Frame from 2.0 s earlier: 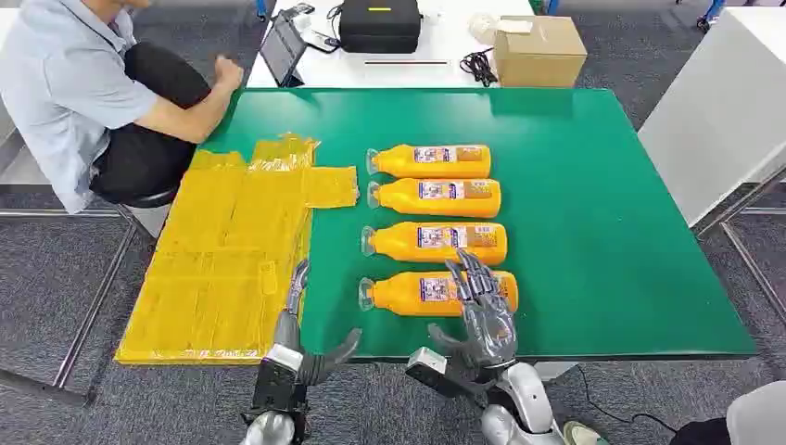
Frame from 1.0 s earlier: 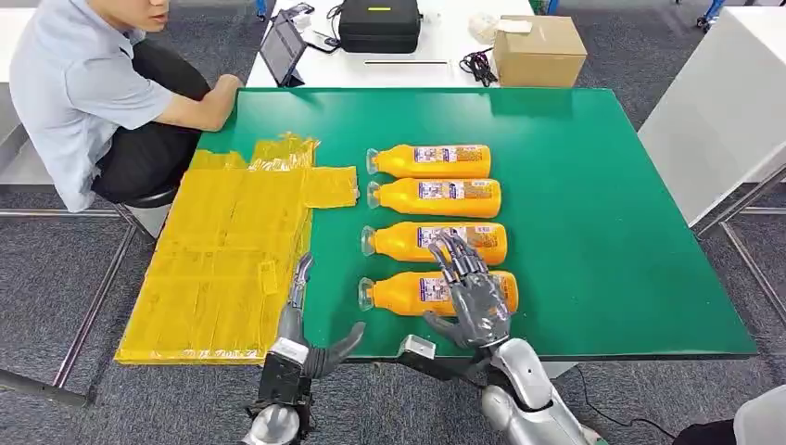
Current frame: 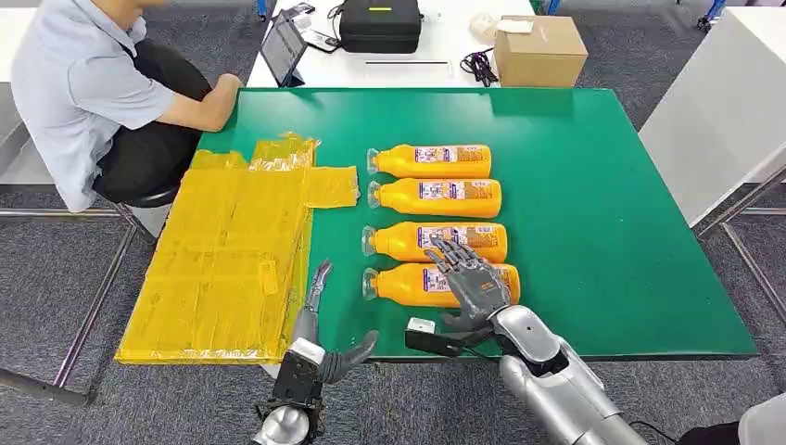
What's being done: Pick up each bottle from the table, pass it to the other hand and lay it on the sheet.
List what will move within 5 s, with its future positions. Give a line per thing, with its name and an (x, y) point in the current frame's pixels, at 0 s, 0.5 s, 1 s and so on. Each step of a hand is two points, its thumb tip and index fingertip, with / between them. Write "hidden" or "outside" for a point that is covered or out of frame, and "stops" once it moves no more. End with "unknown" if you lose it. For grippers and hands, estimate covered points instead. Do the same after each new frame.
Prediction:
orange detergent bottle: (445, 285) (445, 285) (445, 285) (444, 286) (443, 286) (441, 284) (410, 291) (381, 270) (343, 279) (334, 289) (325, 298)
left robot hand: (375, 333)/(329, 261) (379, 340)/(336, 266) (380, 346)/(337, 273) (383, 351)/(341, 277) (388, 352)/(346, 277) (389, 349)/(348, 274) (364, 318)/(307, 262) (370, 333)/(345, 286) (367, 326)/(341, 283) (349, 314)/(326, 270) (330, 302)/(310, 258)
right robot hand: (440, 317)/(426, 252) (451, 322)/(432, 257) (473, 320)/(455, 256) (484, 323)/(473, 263) (482, 318)/(476, 265) (479, 318)/(476, 266) (454, 332)/(450, 279) (425, 322)/(425, 263) (388, 328)/(382, 268) (381, 335)/(372, 276) (373, 342)/(363, 284)

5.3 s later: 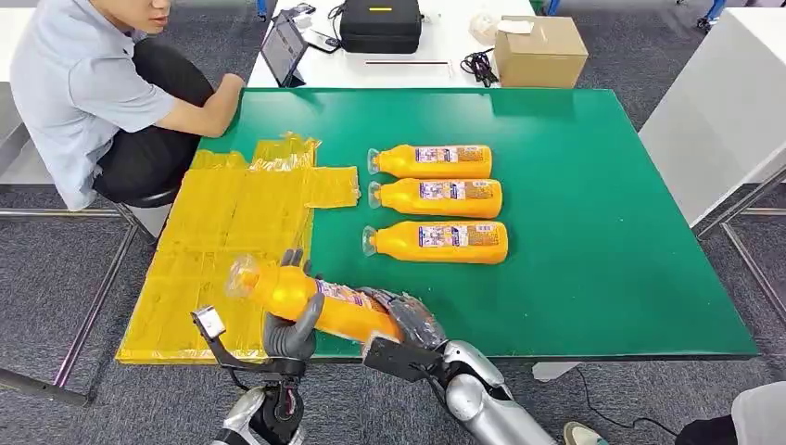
orange detergent bottle: (319, 304) (319, 304) (318, 304) (307, 292) (284, 268) (263, 260) (249, 267) (248, 269) (255, 270) (263, 270) (265, 272)
white rounded object: hidden hidden hidden hidden (693, 221) (704, 227) (722, 237) (722, 240) (710, 240) (698, 239) (733, 217)
left robot hand: (319, 295)/(301, 251) (316, 294)/(309, 259) (339, 301)/(313, 263) (338, 289)/(300, 250) (316, 282)/(295, 230) (295, 284)/(292, 227) (282, 287)/(287, 238) (282, 289)/(290, 242) (289, 290)/(299, 241) (297, 290)/(308, 241) (303, 292)/(314, 242)
right robot hand: (368, 347)/(357, 289) (367, 347)/(356, 288) (357, 349)/(354, 279) (363, 356)/(368, 280) (374, 347)/(390, 268) (381, 337)/(402, 258) (382, 333)/(405, 255) (383, 332)/(408, 254) stops
human hand with red bracelet on the right: outside outside outside (781, 203)/(776, 178) (724, 187)/(709, 165) (691, 185)/(670, 165) (701, 200)/(679, 179) (698, 210)/(677, 190) (687, 216)/(666, 198) (675, 221)/(656, 207) (715, 190)/(701, 172)

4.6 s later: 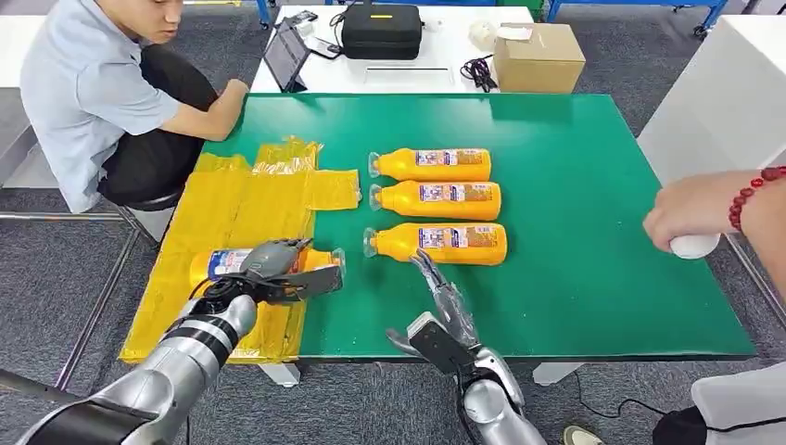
orange detergent bottle: (264, 270) (265, 272) (265, 273) (265, 273) (265, 273) (265, 273) (265, 273) (265, 273) (265, 273) (265, 273) (247, 223)
orange detergent bottle: (438, 242) (438, 242) (438, 242) (438, 242) (441, 243) (445, 248) (451, 254) (451, 259) (449, 263) stops
white rounded object: (695, 238) (743, 211) (774, 186) hidden hidden hidden hidden hidden hidden hidden hidden
left robot hand: (298, 290)/(309, 241) (305, 292)/(315, 243) (323, 297)/(332, 243) (348, 292)/(361, 233) (366, 278)/(348, 210) (385, 280)/(341, 204) (407, 293)/(358, 214) (413, 298)/(365, 218) (416, 301)/(369, 219) (418, 304)/(374, 221) (420, 309)/(378, 226)
right robot hand: (388, 332)/(413, 256) (389, 329)/(414, 254) (390, 330)/(416, 255) (399, 318)/(428, 245) (411, 306)/(436, 238) (427, 293)/(449, 226) (446, 274)/(470, 208) (448, 275)/(467, 209) (447, 280)/(458, 214) (445, 285)/(449, 220) (454, 292)/(455, 231)
human hand on the left: (233, 81)/(248, 90) (233, 81)/(248, 90) (232, 80)/(247, 88) (256, 70)/(272, 75) (329, 175)/(348, 169) (370, 251)/(389, 239) (377, 255)/(393, 242) (361, 258)/(380, 246) (339, 261)/(363, 250) (317, 264)/(345, 255) (271, 222)/(300, 210)
human hand with red bracelet on the right: (673, 222)/(653, 209) (726, 182)/(713, 162) (766, 160)/(758, 137) outside outside outside outside outside outside outside outside

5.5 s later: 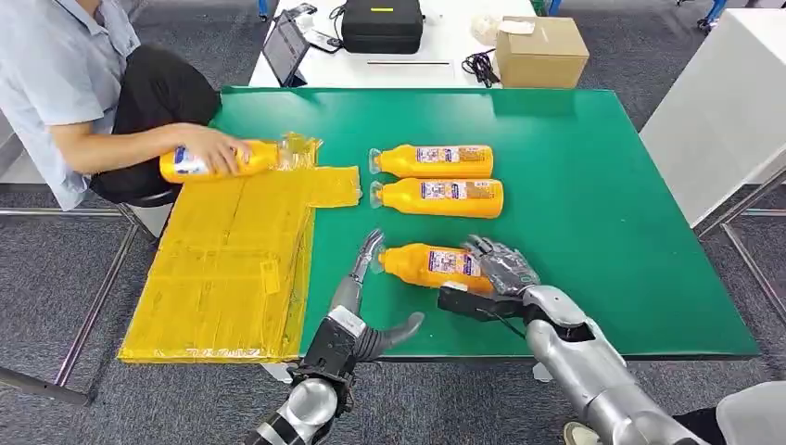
orange detergent bottle: (224, 160) (235, 153) (243, 148) stops
orange detergent bottle: (448, 268) (448, 268) (449, 268) (451, 267) (448, 264) (445, 262) (438, 267) (422, 276) (394, 273) (379, 278) (347, 291)
left robot hand: (421, 315)/(382, 232) (422, 316)/(383, 234) (423, 317)/(384, 235) (426, 316)/(387, 234) (423, 311)/(379, 228) (420, 306)/(371, 223) (397, 316)/(350, 238) (351, 328)/(311, 268) (329, 320)/(293, 270) (336, 322)/(301, 268) (341, 315)/(316, 252)
right robot hand: (467, 299)/(464, 243) (479, 301)/(479, 243) (488, 302)/(491, 245) (489, 299)/(494, 250) (485, 303)/(492, 252) (481, 306)/(490, 255) (473, 318)/(485, 265) (454, 332)/(471, 277) (429, 332)/(443, 272) (418, 336)/(430, 273) (395, 343)/(402, 278)
human hand on the left: (219, 170)/(249, 152) (235, 118)/(256, 114) (247, 80)/(262, 86) stops

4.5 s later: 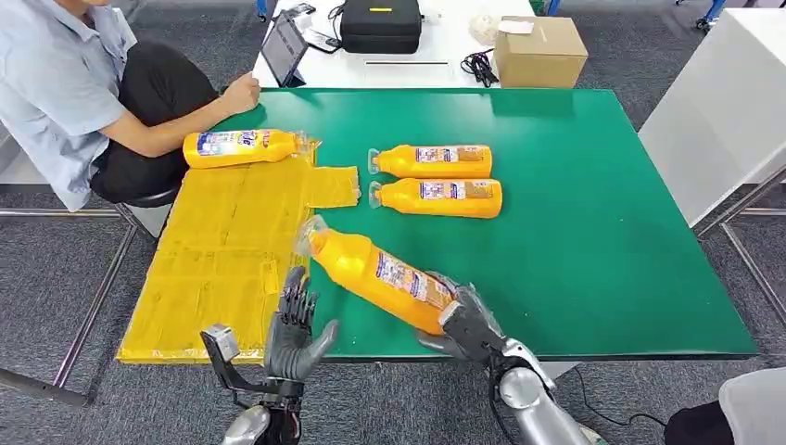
orange detergent bottle: (379, 278) (347, 291) (333, 296) (328, 293) (325, 294) (322, 294) (305, 277) (284, 271) (268, 278) (272, 271) (274, 268)
white rounded object: hidden hidden hidden hidden hidden hidden hidden (739, 302) (719, 296) (702, 283) (694, 281)
left robot hand: (336, 322)/(301, 268) (341, 315)/(316, 252) (340, 311)/(321, 245) (336, 303)/(323, 252) (336, 301)/(323, 252) (341, 302)/(322, 251) (332, 297)/(301, 235) (305, 302)/(311, 242) (292, 306)/(302, 255) (295, 297)/(303, 249) (299, 293)/(306, 243)
right robot hand: (418, 336)/(430, 273) (395, 343)/(402, 278) (383, 347)/(389, 283) (374, 343)/(380, 279) (372, 343)/(381, 279) (375, 350)/(381, 274) (399, 337)/(412, 265) (404, 333)/(419, 263) (401, 334)/(416, 263) (396, 336)/(410, 264) (394, 335)/(409, 263)
human hand with red bracelet on the right: outside outside outside outside outside outside outside (709, 250)/(684, 225) (687, 252)/(662, 230) (673, 247)/(651, 228) (666, 249)/(645, 232)

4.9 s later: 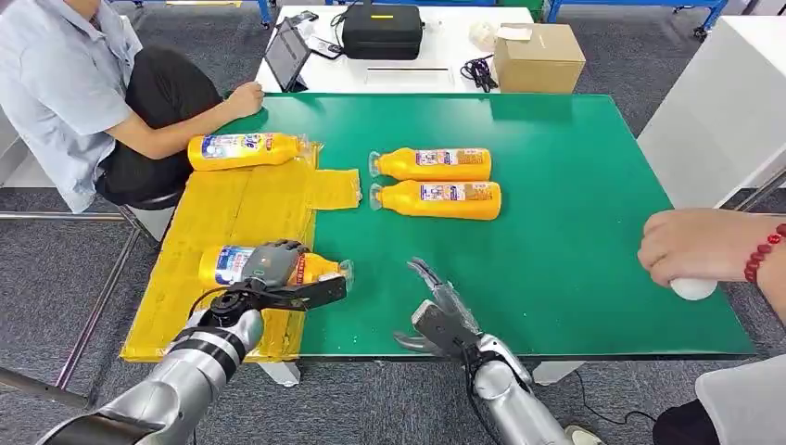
orange detergent bottle: (438, 198) (438, 198) (438, 198) (438, 198) (438, 198) (438, 198) (438, 198) (449, 220) (458, 243) (456, 267) (454, 285)
white rounded object: (694, 280) (693, 283) (718, 270) (784, 251) hidden hidden hidden hidden hidden hidden hidden
left robot hand: (298, 293)/(306, 246) (301, 293)/(307, 234) (307, 294)/(316, 238) (317, 299)/(327, 242) (336, 299)/(347, 238) (356, 299)/(367, 234) (376, 299)/(387, 230) (361, 308)/(332, 225) (350, 313)/(288, 219) (349, 304)/(283, 208) (348, 296)/(280, 199)
right robot hand: (394, 336)/(409, 263) (394, 333)/(410, 263) (397, 332)/(411, 263) (399, 332)/(415, 262) (404, 332)/(423, 262) (409, 332)/(431, 262) (414, 332)/(438, 262) (400, 321)/(436, 250) (389, 313)/(435, 241) (394, 315)/(442, 242) (398, 317)/(447, 242)
human hand on the left: (252, 82)/(263, 90) (252, 82)/(263, 90) (253, 80)/(264, 89) (249, 74)/(260, 85) (267, 72)/(280, 82) (285, 70)/(300, 78) (302, 68)/(321, 75) (347, 160)/(366, 159) (382, 239)/(402, 231) (377, 259)/(398, 253) (372, 275)/(395, 270)
human hand with red bracelet on the right: (666, 248)/(645, 231) (666, 252)/(646, 235) (691, 237)/(671, 219) (771, 209)/(755, 183) outside outside outside outside outside outside outside

